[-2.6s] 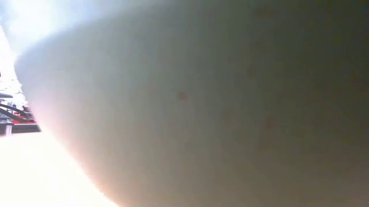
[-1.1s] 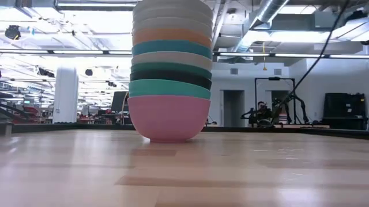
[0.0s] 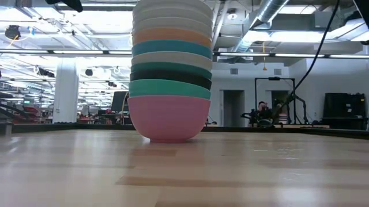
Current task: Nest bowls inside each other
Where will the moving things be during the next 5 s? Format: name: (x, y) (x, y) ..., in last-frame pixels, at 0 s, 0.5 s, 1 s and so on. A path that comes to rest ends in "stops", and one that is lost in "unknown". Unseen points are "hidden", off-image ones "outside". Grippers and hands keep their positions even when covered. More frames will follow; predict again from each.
pale green bowl: hidden hidden hidden (175, 1) (174, 6) (174, 10) (173, 13) (173, 15) stops

